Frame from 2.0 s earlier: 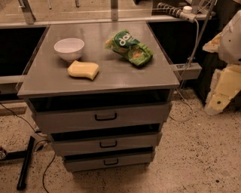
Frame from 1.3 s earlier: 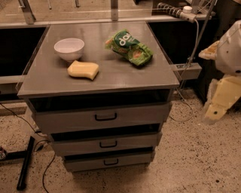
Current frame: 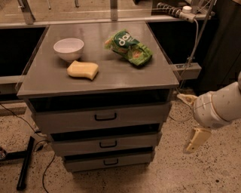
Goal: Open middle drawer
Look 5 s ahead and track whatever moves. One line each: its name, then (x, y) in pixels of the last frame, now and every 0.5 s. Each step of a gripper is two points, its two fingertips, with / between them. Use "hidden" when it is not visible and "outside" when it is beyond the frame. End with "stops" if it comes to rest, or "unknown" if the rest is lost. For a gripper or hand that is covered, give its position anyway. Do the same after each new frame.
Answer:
robot gripper: (177, 96)/(186, 152) (174, 99)/(183, 154) (165, 110)/(174, 159) (160, 119)/(168, 165) (157, 124)/(164, 168) (154, 127)/(160, 170) (147, 131)/(154, 171) (140, 132)/(146, 170) (136, 130)/(141, 167) (135, 127)/(139, 163) (134, 127)/(137, 159)

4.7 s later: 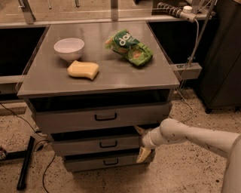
gray drawer with black handle: (107, 142) (107, 142) (107, 142) (107, 143) (107, 144) (107, 145) (106, 144) (106, 144) (107, 147) (107, 151) (107, 151)
robot gripper: (134, 126)/(138, 162) (134, 127)/(136, 158) (133, 128)/(134, 153) (133, 130)/(133, 150) (133, 135)/(133, 147) (132, 136)/(133, 148) (132, 135)/(132, 146) (132, 135)/(133, 151) (132, 149)/(133, 162) (133, 165)/(133, 168) (137, 168)/(137, 171)

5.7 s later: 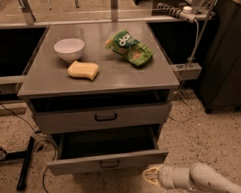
robot gripper: (143, 173)/(143, 176) (147, 158)/(150, 189) (147, 152)/(151, 191) (145, 148)/(149, 191) (142, 142)/(146, 185) (140, 141)/(145, 182) (139, 139)/(144, 179) (139, 139)/(144, 179) (139, 141)/(142, 178) (138, 143)/(139, 172) (137, 149)/(137, 162)

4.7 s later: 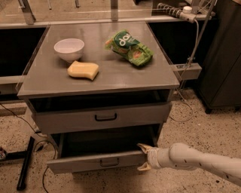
gray drawer with black handle: (107, 151) (107, 152) (107, 154) (107, 155) (107, 155) (108, 154) (107, 155) (107, 157) (107, 157) (108, 160) (108, 161)
robot gripper: (137, 144)/(138, 169) (137, 150)/(138, 163) (137, 153)/(138, 166) (137, 155)/(139, 167) (138, 154)/(139, 166) (138, 154)/(139, 166) (138, 154)/(139, 168) (138, 158)/(139, 170) (139, 159)/(139, 170) (140, 164)/(140, 175) (141, 166)/(140, 177)

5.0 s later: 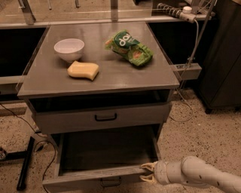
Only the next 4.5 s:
gray drawer with black handle: (108, 161) (108, 161) (108, 160) (108, 160) (108, 162) (108, 164) (108, 165) stops
robot gripper: (141, 166)/(140, 177) (140, 165)/(141, 179) (140, 162)/(143, 186) (141, 165)/(141, 178) (142, 169)/(142, 180) (143, 172)/(142, 183) (143, 175)/(143, 186) (144, 178)/(143, 188) (144, 176)/(145, 190) (145, 172)/(146, 191)

